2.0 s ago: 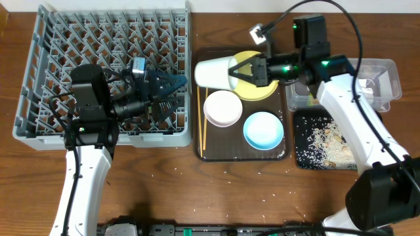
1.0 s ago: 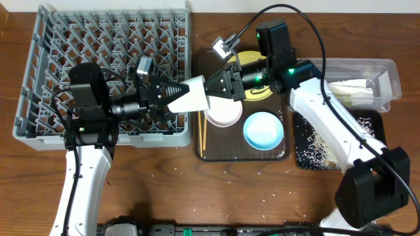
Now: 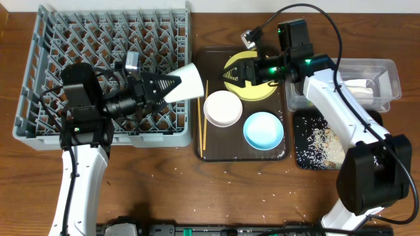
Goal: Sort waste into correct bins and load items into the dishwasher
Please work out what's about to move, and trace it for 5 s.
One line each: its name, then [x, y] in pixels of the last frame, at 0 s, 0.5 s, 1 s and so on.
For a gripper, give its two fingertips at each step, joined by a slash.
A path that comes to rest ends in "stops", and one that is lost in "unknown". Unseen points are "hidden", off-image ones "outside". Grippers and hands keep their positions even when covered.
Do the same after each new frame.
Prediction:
white cup: [183, 83] [167, 89] [155, 99] [166, 117] [168, 120] stops
robot's left gripper: [179, 91]/[180, 83] [157, 98]/[165, 83] [137, 107]/[157, 96] [153, 117]/[173, 111] [156, 123]/[176, 118] [151, 123]/[181, 116] [177, 98]/[208, 97] [218, 117]/[244, 116] [235, 139]/[257, 140] [249, 140]/[266, 141] [250, 142]/[262, 142]
robot's right gripper: [217, 76]/[229, 74] [238, 81]/[264, 78] [249, 89]/[277, 84] [250, 93]/[279, 88] [250, 94]/[279, 89] [251, 94]/[279, 89] [261, 86]/[288, 83] [283, 79]/[314, 82] [333, 70]/[369, 81] [333, 74]/[370, 85] [330, 75]/[365, 86]

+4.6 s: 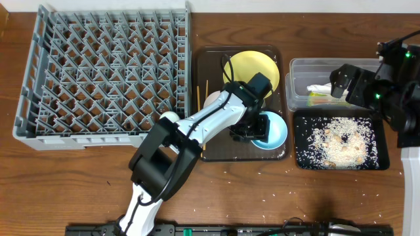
light blue bowl: [268, 130] [268, 130] [268, 130] [267, 129] [266, 126] [267, 115] [221, 88] [144, 54] [139, 57] [150, 65] [152, 70]
robot's left gripper: [250, 141]/[267, 141] [249, 142]/[261, 141] [248, 135]/[257, 135] [250, 134]/[256, 133] [250, 133]/[251, 133] [255, 123]/[256, 123] [209, 85]/[210, 85] [117, 60]/[118, 59] [128, 58]/[129, 58] [136, 65]/[137, 65] [138, 74]/[139, 74]

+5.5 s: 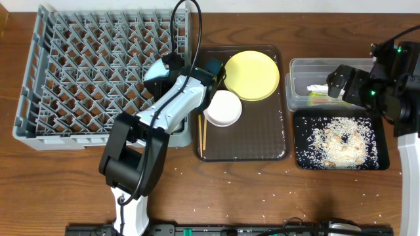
light blue bowl: [160, 77] [168, 87] hidden hidden [172, 93] stops
pale pink bowl: [222, 108] [222, 108] [222, 108] [222, 108] [222, 108] [222, 108] [223, 108] [225, 108] [231, 109] [236, 109] [237, 109]
robot's left gripper: [145, 85]/[147, 85] [149, 94]/[167, 94] [169, 90]/[196, 88] [197, 104]/[222, 103] [206, 111]/[232, 110] [210, 117]/[230, 110] [210, 124]/[226, 114] [212, 125]/[225, 116] [218, 122]/[219, 121] [220, 106]/[221, 106] [219, 104]/[240, 103]

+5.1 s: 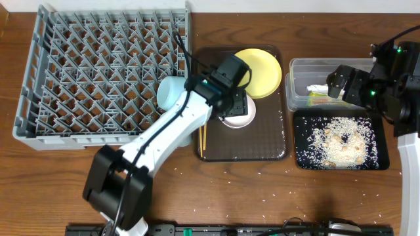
pale pink bowl: [237, 109] [237, 109] [237, 109] [238, 109] [241, 107] [230, 90] [207, 56] [162, 27] [146, 30] [142, 39] [155, 44]
robot's left gripper: [220, 109]/[242, 107] [206, 111]/[228, 103] [209, 116]/[230, 108] [218, 118]/[235, 111] [224, 119]/[234, 115] [229, 117]/[230, 117] [203, 73]/[204, 73] [141, 35]/[142, 34] [118, 25]/[119, 24] [129, 38]/[129, 38] [138, 42]/[139, 42]

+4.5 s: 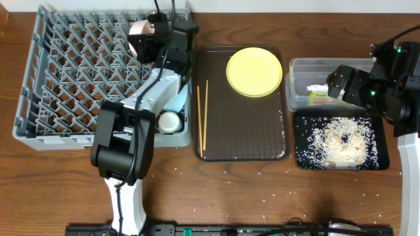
pale pink bowl: [142, 39] [155, 44] [167, 49] [167, 57] stops
robot's left gripper: [129, 38]/[129, 38] [138, 42]/[139, 42] [152, 44]/[161, 46] [161, 45]/[176, 50] [172, 35]/[199, 42] [215, 81]/[238, 76] [222, 90]/[237, 82] [228, 91]/[234, 87] [227, 84]/[233, 81] [229, 82]/[230, 81] [221, 75]/[222, 74]

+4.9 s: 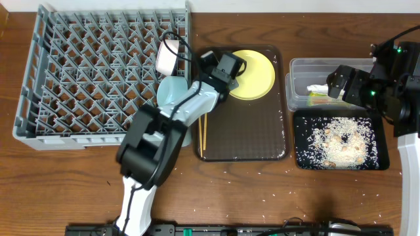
yellow plate: [247, 75] [247, 75] [247, 75] [247, 75] [248, 74] [250, 72] [252, 67] [251, 46] [193, 38] [135, 30] [110, 53]
robot's left gripper: [220, 81]/[221, 81] [217, 71]/[230, 65] [219, 86]/[230, 77] [222, 95]/[232, 86] [227, 95]/[234, 88] [232, 90]/[233, 89] [232, 87]/[233, 87] [228, 59]/[229, 59] [164, 29]/[165, 28] [104, 46]/[105, 45] [77, 62]/[78, 62]

